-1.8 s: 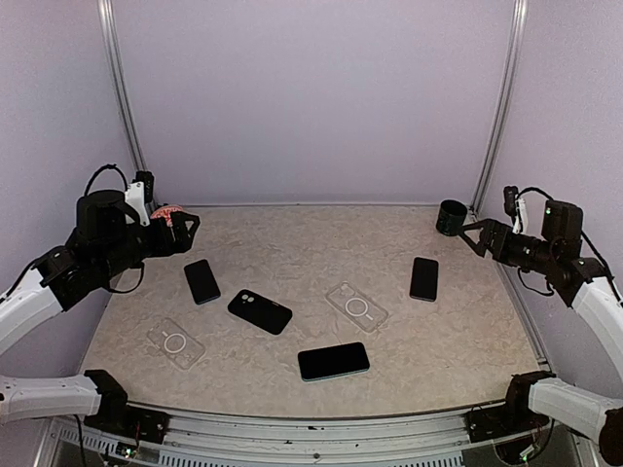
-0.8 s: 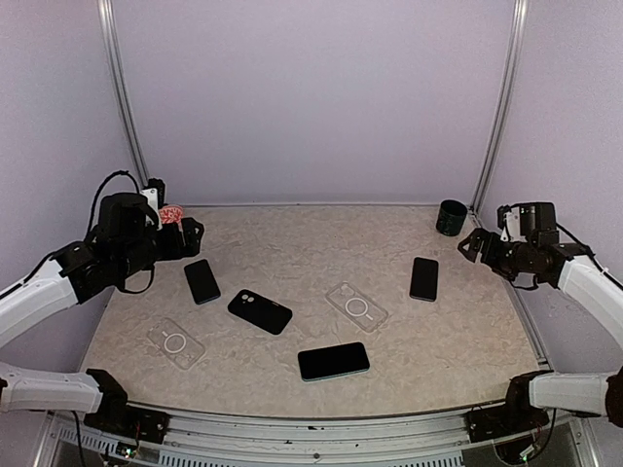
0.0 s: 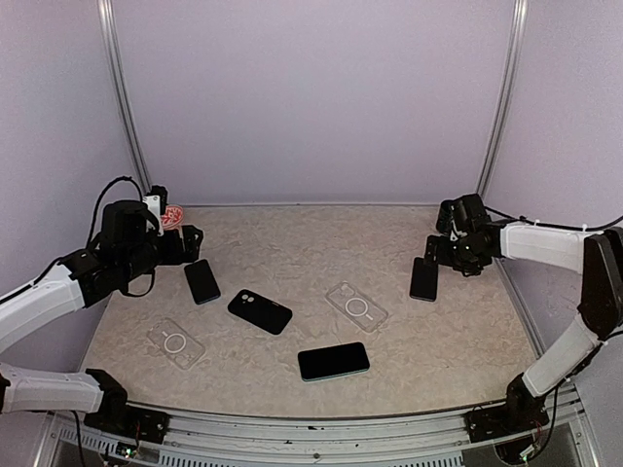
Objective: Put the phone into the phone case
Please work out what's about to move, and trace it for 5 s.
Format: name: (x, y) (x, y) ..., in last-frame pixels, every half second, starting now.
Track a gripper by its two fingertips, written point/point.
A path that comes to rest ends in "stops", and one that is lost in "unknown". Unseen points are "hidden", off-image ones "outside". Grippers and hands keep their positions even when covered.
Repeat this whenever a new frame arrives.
black phone with silver edge: (424, 279) (424, 279) (424, 279) (424, 279) (424, 279) (423, 279) (414, 277) (399, 275) (374, 282) (364, 289) (363, 290)
robot's left gripper: (164, 236)/(201, 234) (164, 238)/(202, 236) (163, 237)/(201, 235) (162, 237)/(200, 235) (162, 237)/(199, 235) (162, 237)/(199, 235) (164, 238)/(201, 235) (202, 246)/(236, 241) (242, 262)/(275, 258) (259, 265)/(290, 261) (269, 273)/(299, 270)
robot's right gripper: (425, 256)/(459, 264) (415, 270)/(449, 275) (408, 278)/(442, 283) (406, 280)/(439, 284) (410, 280)/(436, 284) (410, 282)/(435, 282) (402, 283)/(425, 281) (392, 282)/(414, 275) (369, 294)/(390, 281) (360, 304)/(381, 288) (358, 306)/(379, 288)

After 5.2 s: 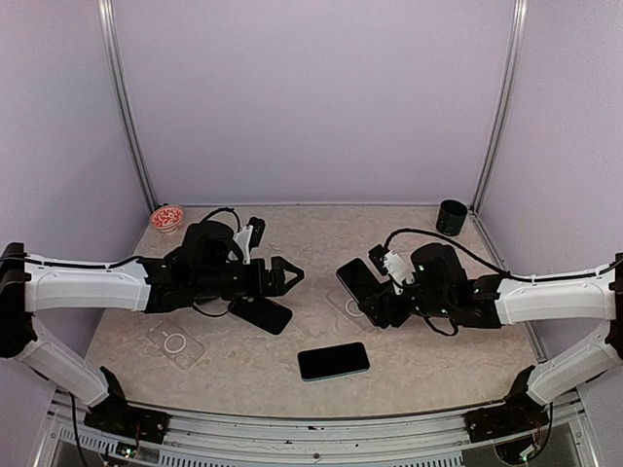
black phone with silver edge: (363, 290) (357, 300) (352, 304) (352, 306) (354, 308) (353, 309) (340, 282) (324, 269) (316, 267) (319, 264) (321, 266)
robot's left gripper: (272, 277)/(302, 275) (305, 271)/(333, 269) (325, 282)/(345, 281) (335, 287)/(345, 286) (341, 291)/(343, 291) (342, 297)/(344, 297) (323, 271)/(325, 271) (297, 256)/(298, 256) (285, 254)/(285, 254) (290, 257)/(290, 257) (292, 258)/(292, 258)
robot's right gripper: (360, 305)/(381, 288) (357, 318)/(376, 296) (352, 325)/(371, 300) (352, 326)/(372, 301) (352, 327)/(372, 300) (349, 323)/(378, 288) (365, 286)/(396, 261) (361, 282)/(381, 267) (344, 284)/(350, 275) (338, 277)/(335, 273) (336, 271)/(330, 270)

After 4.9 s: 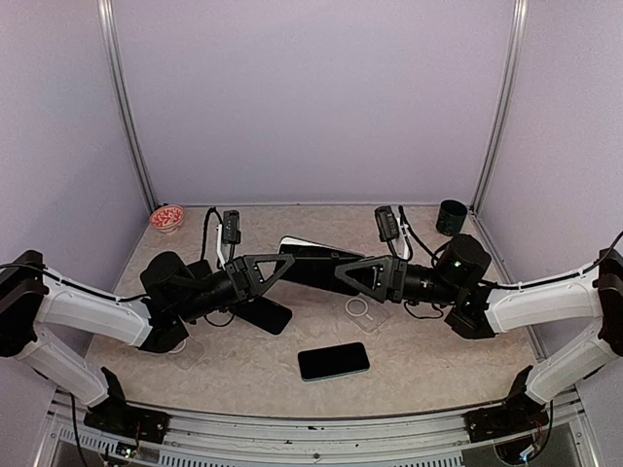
black phone with silver edge: (321, 266) (322, 266) (323, 266) (323, 268) (330, 271) (338, 282) (344, 283) (348, 289) (350, 293) stops
robot's left gripper: (292, 258)/(292, 258) (292, 258)/(292, 258) (293, 258)/(293, 258) (290, 257)/(291, 256) (269, 260)/(278, 256) (241, 265)/(262, 256) (239, 285)/(265, 274) (236, 285)/(266, 277) (235, 294)/(257, 290) (231, 295)/(252, 291) (231, 296)/(246, 293)
robot's right gripper: (336, 271)/(330, 270) (332, 270)/(328, 270) (329, 271)/(329, 271) (329, 273)/(328, 273) (337, 274)/(337, 274) (340, 287)/(341, 287) (347, 286)/(348, 286) (349, 292)/(350, 292) (350, 295)/(351, 296) stops

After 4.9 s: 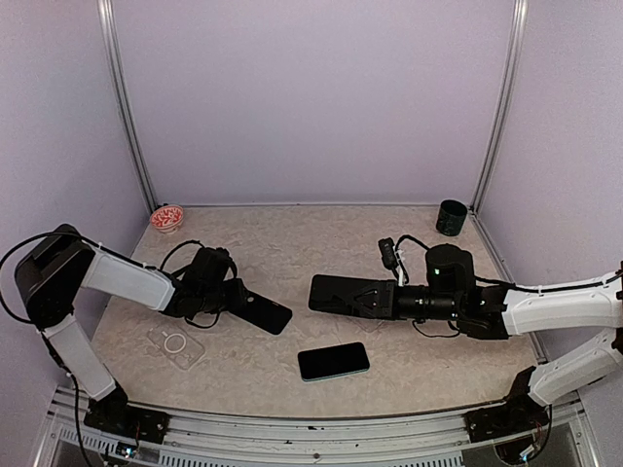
black phone with silver edge: (349, 296) (350, 298) (350, 300) (337, 300) (324, 300) (307, 308) (290, 312) (287, 309) (287, 309) (286, 314) (288, 317)
black phone case: (260, 311) (260, 311) (264, 311) (270, 315) (276, 319) (279, 321) (279, 321) (279, 321) (279, 321) (282, 323) (284, 327)
robot's left gripper: (232, 296)/(247, 293) (228, 298)/(244, 295) (230, 302)/(240, 299) (237, 306)/(240, 305) (246, 323)/(250, 323) (241, 328)/(254, 323) (219, 318)/(248, 305) (227, 314)/(253, 299) (239, 322)/(261, 305) (248, 325)/(269, 308) (250, 326)/(272, 309)
robot's right gripper: (348, 298)/(350, 298) (349, 300)/(350, 300) (349, 301)/(350, 302) (347, 305)/(348, 306) (325, 294)/(327, 294) (305, 312)/(307, 312) (291, 312)/(292, 312) (287, 308)/(289, 309) (290, 306)/(292, 307) (290, 311)/(292, 312) (291, 316)/(292, 317)

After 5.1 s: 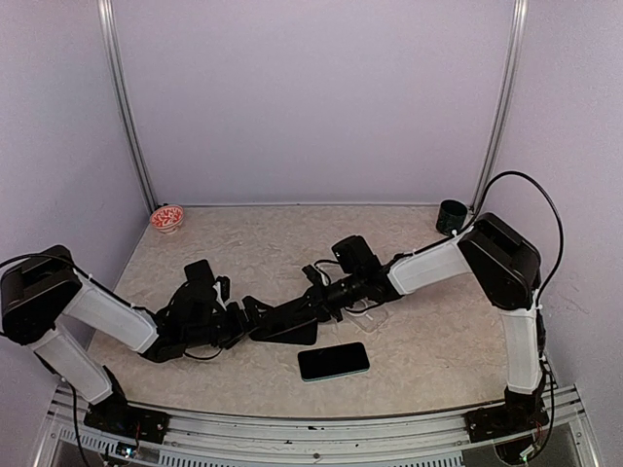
robot's left gripper: (250, 327)/(273, 310) (250, 330)/(273, 312) (255, 329)/(278, 311) (247, 323)/(271, 307) (255, 317)/(280, 301) (256, 318)/(282, 301) (252, 316)/(277, 298) (244, 325)/(270, 308) (257, 331)/(282, 313) (262, 331)/(283, 315) (268, 331)/(284, 315)

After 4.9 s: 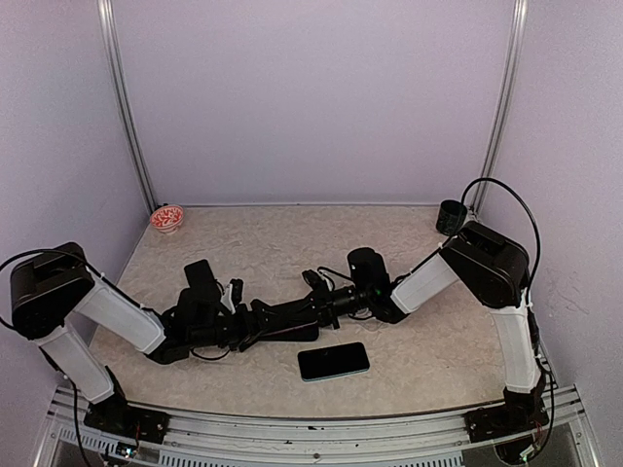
black phone with silver edge: (287, 317) (286, 317) (284, 317) (285, 318) (285, 318) (284, 315) (283, 308) (279, 297) (280, 295) (293, 301) (306, 293)
black phone case: (285, 327) (283, 328) (281, 328) (282, 329) (283, 327) (283, 323) (282, 313) (279, 299) (280, 296) (293, 301) (306, 293)
robot's left gripper: (268, 330)/(284, 315) (266, 331)/(279, 318) (264, 331)/(275, 319) (268, 327)/(275, 318) (270, 325)/(273, 321) (272, 322)/(274, 318) (269, 314)/(271, 312) (265, 300)/(266, 299) (264, 297)/(264, 297) (275, 302)/(275, 302) (289, 292)/(290, 294)
robot's right gripper: (288, 317)/(289, 318) (288, 319)/(289, 320) (288, 319)/(288, 320) (288, 320)/(291, 325) (289, 321)/(293, 326) (292, 319)/(297, 325) (306, 317)/(313, 323) (319, 310)/(324, 315) (326, 300)/(325, 303) (333, 307)/(331, 308) (341, 304)/(342, 304)

